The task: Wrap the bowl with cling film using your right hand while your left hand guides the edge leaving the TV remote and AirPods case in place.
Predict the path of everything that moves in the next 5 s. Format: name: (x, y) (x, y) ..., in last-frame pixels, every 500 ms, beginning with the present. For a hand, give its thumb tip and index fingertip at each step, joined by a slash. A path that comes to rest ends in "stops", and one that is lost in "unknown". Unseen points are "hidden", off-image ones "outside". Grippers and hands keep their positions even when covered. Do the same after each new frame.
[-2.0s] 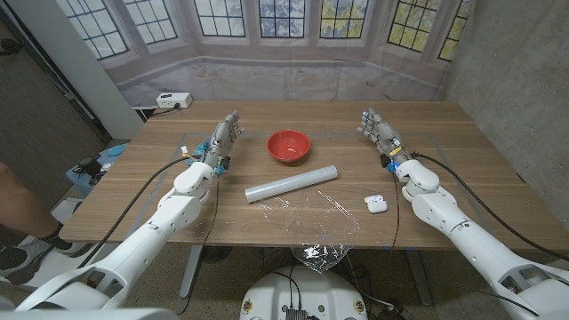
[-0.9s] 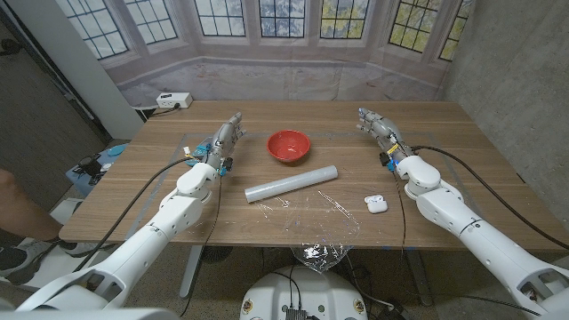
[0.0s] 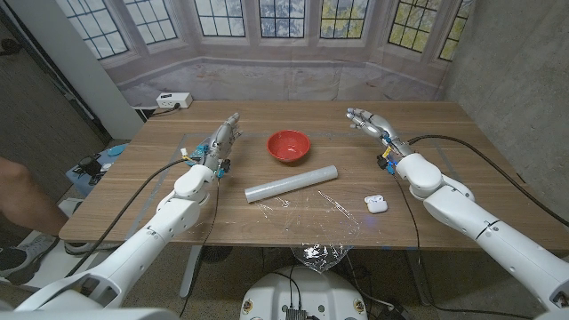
right robot hand: (349, 125)/(347, 110) (339, 118)/(340, 110) (331, 128)/(333, 114) (325, 140)/(323, 121) (320, 151)/(316, 131) (319, 160)/(314, 137) (321, 167)/(312, 145) (320, 173)/(310, 151) (321, 176)/(309, 156) (322, 178)/(310, 159) (321, 180)/(309, 162)

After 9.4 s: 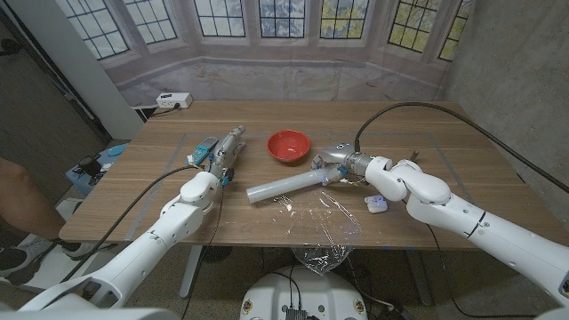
cling film roll: (294, 184) (292, 178) (290, 171) (288, 165) (290, 158) (291, 152) (293, 149) (292, 145) (289, 142) stops
left robot hand: (245, 143)/(244, 127) (245, 141)/(244, 126) (245, 139)/(244, 124) (244, 138)/(243, 122) (240, 138)/(240, 121) (237, 140)/(237, 122) (235, 144)/(233, 126) (233, 148)/(231, 130) (236, 152)/(231, 135) (242, 155)/(236, 138) (245, 158)/(239, 141)
right robot hand: (324, 183)/(314, 169) (321, 177)/(312, 164) (319, 172)/(310, 159) (318, 166)/(309, 153) (319, 161)/(310, 147) (320, 156)/(312, 142) (321, 152)/(313, 139) (320, 148)/(312, 135) (317, 145)/(309, 132) stops

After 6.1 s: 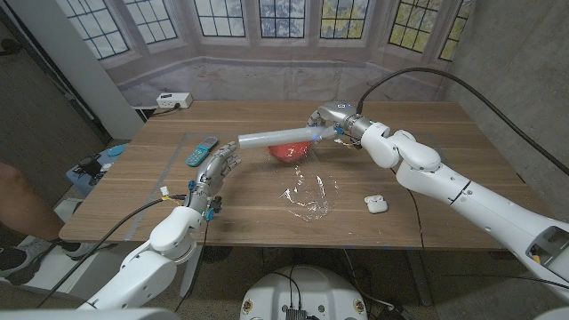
cling film roll: (287, 137) (288, 138) (286, 135) (283, 133) (281, 129) (279, 126) (277, 122) (276, 121) stops
left robot hand: (240, 161)/(235, 143) (233, 160)/(226, 143) (241, 163)/(233, 146) (255, 169)/(248, 153) (261, 175)/(254, 158) (267, 177)/(263, 160) (270, 178)/(269, 163) stops
right robot hand: (316, 140)/(309, 127) (315, 140)/(308, 128) (313, 138)/(307, 126) (310, 134)/(303, 123) (308, 131)/(302, 119) (307, 128)/(301, 116) (306, 125)/(299, 113) (305, 123)/(298, 111) stops

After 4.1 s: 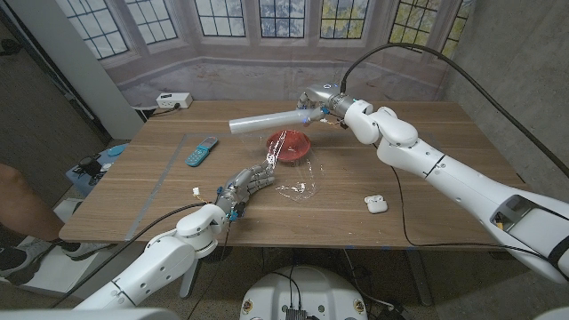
left robot hand: (270, 179)/(269, 164) (271, 178)/(270, 163) (272, 177)/(271, 162) (272, 178)/(272, 164) (272, 180)/(272, 167) (270, 180)/(271, 168) (269, 180)/(270, 169) (266, 181)/(268, 170) (258, 183)/(266, 172) (259, 179)/(268, 168) (267, 171)/(273, 161)

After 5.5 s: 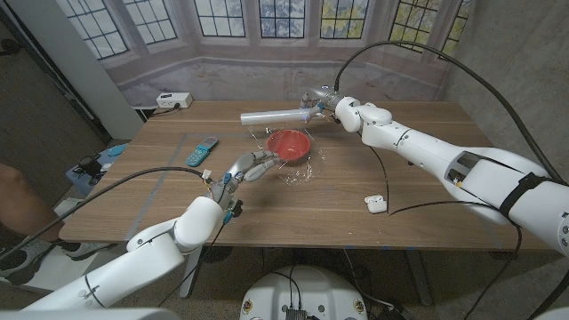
left robot hand: (274, 163)/(278, 155) (290, 166)/(288, 160) (291, 176)/(287, 166) (290, 178)/(289, 169) (289, 180)/(290, 172) (288, 181)/(290, 174) (287, 181)/(290, 174) stops

